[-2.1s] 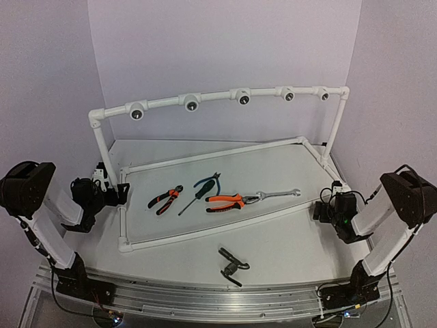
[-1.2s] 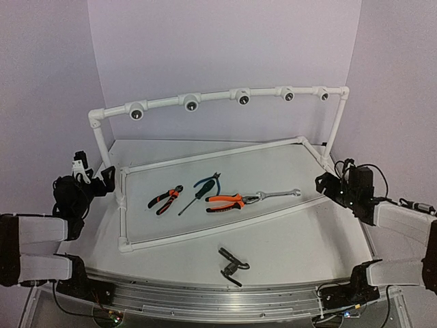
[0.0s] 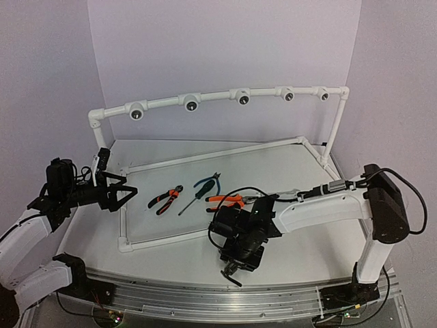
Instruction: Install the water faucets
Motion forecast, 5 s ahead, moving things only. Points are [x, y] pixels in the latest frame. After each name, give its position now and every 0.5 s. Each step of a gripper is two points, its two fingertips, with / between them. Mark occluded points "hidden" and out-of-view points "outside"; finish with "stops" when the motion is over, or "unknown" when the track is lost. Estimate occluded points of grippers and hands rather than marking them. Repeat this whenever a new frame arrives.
dark metal faucet: [233, 266] [232, 264] [224, 222] [197, 154] [188, 148] [187, 147] [186, 148] [189, 149] [189, 151] [191, 152] [209, 155]
robot's left gripper: [125, 179]/[135, 189] [125, 177]/[136, 189] [134, 170]/[139, 186] [162, 124]/[164, 163] [166, 121]/[168, 146] [169, 135]/[169, 139] [169, 137]/[170, 143] [172, 133]/[173, 139] [174, 137]/[175, 143] [176, 137]/[177, 143] [178, 102]/[179, 142]
robot's right gripper: [227, 262]/[241, 268] [229, 267]/[237, 270] [218, 224]/[227, 224] [189, 152]/[199, 150] [181, 152]/[190, 149] [178, 148]/[188, 147] [195, 149]/[220, 138] [188, 164]/[198, 146] [178, 158]/[185, 149] [181, 153]/[184, 150] [206, 144]/[211, 142]

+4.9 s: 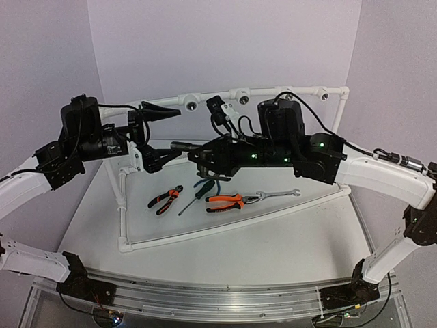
dark metal faucet: [203, 158] [226, 145] [228, 143] [223, 139] [214, 136] [209, 136] [205, 138] [203, 139] [201, 139] [199, 136] [196, 136]
white PVC pipe frame: [218, 161] [218, 161] [218, 161] [216, 164] [210, 171] stops
robot's left gripper: [178, 111]/[180, 150] [186, 78]/[195, 109] [156, 85]/[167, 109] [165, 104]/[168, 112] [161, 114]/[163, 120] [163, 117]/[166, 122] [164, 117]/[167, 121] [165, 116]/[168, 120] stops
robot's right gripper: [192, 155]/[196, 152] [219, 137]/[226, 136] [219, 141]/[225, 139] [214, 136]/[221, 134] [203, 134]/[211, 132] [198, 131]/[206, 129] [198, 133]/[206, 130] [198, 134]/[207, 131] [197, 132]/[206, 130] [196, 127]/[205, 125] [194, 130]/[203, 129]

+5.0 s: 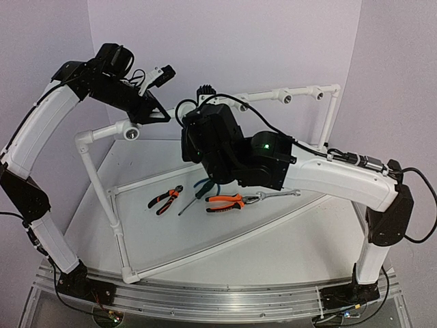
dark metal faucet: [196, 136] [195, 137] [195, 137] [193, 137] [193, 136] [191, 135] [189, 136] [187, 138] [189, 138] [191, 137] [194, 132]
robot's right gripper: [194, 130]/[203, 129] [192, 130]/[200, 132] [191, 130]/[200, 130] [189, 130]/[197, 126] [190, 127]/[198, 128] [189, 125]/[197, 129] [186, 128]/[192, 133] [184, 129]/[190, 134] [185, 131]/[192, 135] [187, 130]/[194, 134] [189, 126]/[196, 130]

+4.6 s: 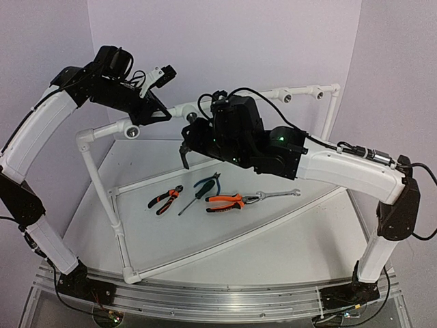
dark metal faucet: [191, 137] [195, 131] [198, 124] [198, 123] [194, 125] [189, 128] [187, 131] [191, 136] stops
robot's left gripper: [167, 112]/[171, 117] [165, 110]/[170, 116] [168, 102]/[174, 112] [167, 112]/[173, 125] [151, 92]/[163, 116] [152, 103]/[160, 118] [158, 110]/[160, 116] [164, 111]/[166, 114] [166, 108]/[168, 110] [166, 107]/[168, 108] [166, 105]/[168, 106]
robot's right gripper: [187, 130]/[194, 133] [189, 126]/[196, 130] [194, 118]/[200, 122] [197, 111]/[203, 116] [191, 112]/[199, 114] [183, 115]/[192, 113] [183, 117]/[191, 114] [188, 123]/[197, 120] [191, 124]/[200, 125] [191, 124]/[197, 129] [192, 123]/[197, 129]

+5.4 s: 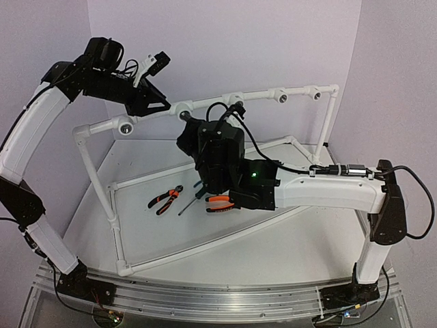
dark metal faucet: [188, 134] [186, 134] [184, 133] [182, 133] [181, 131] [180, 131] [179, 127] [176, 123] stops
robot's left gripper: [164, 99]/[169, 106] [163, 109]/[167, 137] [163, 115]/[170, 150] [176, 134]/[182, 162] [176, 132]/[179, 139] [172, 130]/[175, 137] [167, 130]/[169, 136] [164, 122]/[166, 128] stops
robot's right gripper: [193, 121]/[198, 127] [192, 121]/[196, 127] [189, 121]/[193, 127] [187, 121]/[192, 127] [187, 119]/[191, 125] [183, 117]/[189, 125] [175, 122]/[192, 128] [193, 109]/[220, 95] [181, 154]/[181, 120] [180, 136]/[176, 111] [176, 129]/[174, 116]

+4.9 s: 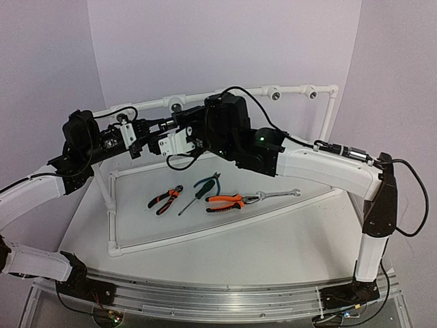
dark metal faucet: [173, 122] [172, 121] [169, 118] [169, 116] [171, 114] [173, 112] [175, 111] [179, 110] [187, 108] [190, 107] [192, 106]
white PVC pipe frame: [205, 163] [204, 162] [203, 160] [203, 160] [203, 158] [203, 157] [203, 157] [203, 157] [209, 155] [212, 154] [213, 153]
robot's left gripper: [162, 121]/[164, 127] [161, 121]/[163, 126] [144, 107]/[155, 132] [121, 103]/[140, 133] [104, 103]/[126, 125] [118, 95]/[135, 121] [146, 99]/[154, 127] [166, 106]/[171, 126] [173, 101]/[177, 116] [169, 91]/[175, 110] [176, 89]/[180, 107]
robot's right gripper: [177, 131]/[174, 115] [175, 125]/[174, 116] [171, 123]/[171, 114] [168, 121]/[170, 112] [165, 115]/[172, 108] [166, 109]/[175, 108] [171, 108]/[179, 111] [172, 108]/[179, 112] [177, 105]/[183, 111] [182, 104]/[188, 110] [184, 104]/[190, 109]

